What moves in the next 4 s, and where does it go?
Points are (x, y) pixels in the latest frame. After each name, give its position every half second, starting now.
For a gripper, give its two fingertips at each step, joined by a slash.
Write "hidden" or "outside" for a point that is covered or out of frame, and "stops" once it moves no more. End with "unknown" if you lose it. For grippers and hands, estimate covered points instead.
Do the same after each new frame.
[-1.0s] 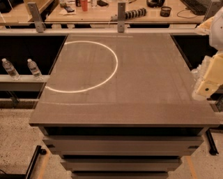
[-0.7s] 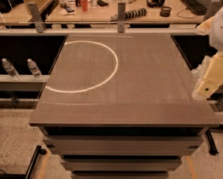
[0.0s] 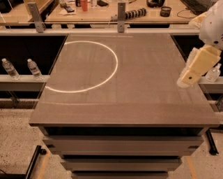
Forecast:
robot gripper with cream fingers: (183, 86)/(179, 83) (153, 82)/(150, 79) (122, 79)/(121, 76) (102, 76)/(101, 74) (101, 74)/(100, 72) (103, 73)/(101, 71) (103, 73)/(102, 71) (103, 71)/(102, 70) (105, 70)/(103, 68)

